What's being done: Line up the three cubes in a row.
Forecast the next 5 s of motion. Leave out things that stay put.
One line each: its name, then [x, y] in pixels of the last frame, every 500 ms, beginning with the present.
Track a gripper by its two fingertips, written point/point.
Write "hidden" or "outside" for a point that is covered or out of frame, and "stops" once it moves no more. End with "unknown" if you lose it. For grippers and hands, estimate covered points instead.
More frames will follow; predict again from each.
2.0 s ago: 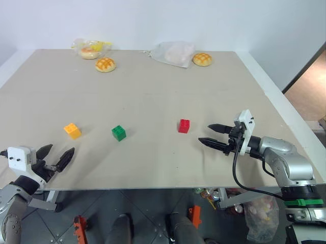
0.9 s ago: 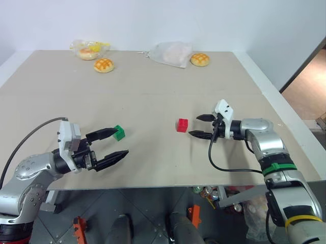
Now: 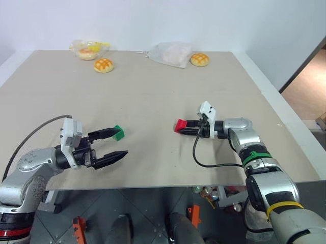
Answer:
red cube: [181, 126] [184, 147] [186, 143] stops
green cube: [119, 133] [119, 133] [119, 133] [119, 133] [119, 133] [120, 133] [125, 135] [159, 137] [159, 141] stops
left gripper: [121, 130]/[128, 151] [113, 135]/[118, 155] [113, 136]/[119, 156] [102, 131]/[111, 147] [105, 127]/[115, 140] [114, 128]/[124, 138] [124, 133]/[131, 140] [159, 133]/[164, 143] [160, 137]/[164, 147] [135, 139]/[142, 151] [109, 141]/[121, 154]
right gripper: [182, 123]/[178, 131] [184, 141]/[182, 153] [186, 137]/[183, 149] [189, 135]/[189, 154] [190, 111]/[188, 135] [189, 110]/[185, 134] [197, 114]/[190, 135] [202, 117]/[194, 138] [204, 117]/[195, 138] [195, 115]/[187, 137] [186, 113]/[179, 136]

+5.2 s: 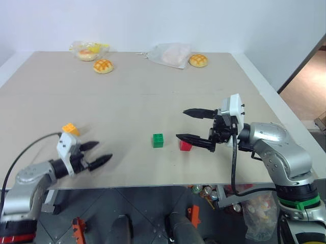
yellow cube: [72, 131] [72, 131] [72, 130] [70, 130] [81, 131] [107, 136] [132, 141] [135, 141] [132, 141] stops
left gripper: [99, 142]/[113, 155] [71, 141]/[89, 146] [56, 132]/[77, 136] [63, 125]/[81, 130] [77, 127]/[91, 132] [105, 132]/[115, 139] [132, 137]/[139, 147] [135, 136]/[141, 147] [133, 135]/[138, 149] [119, 135]/[124, 152] [85, 141]/[93, 154]
right gripper: [183, 112]/[176, 135] [170, 112]/[165, 137] [163, 114]/[159, 139] [161, 116]/[157, 142] [165, 117]/[160, 142] [177, 119]/[170, 143] [188, 120]/[180, 144] [188, 120]/[181, 143] [188, 119]/[180, 142] [191, 120]/[183, 141] [200, 125]/[191, 143]

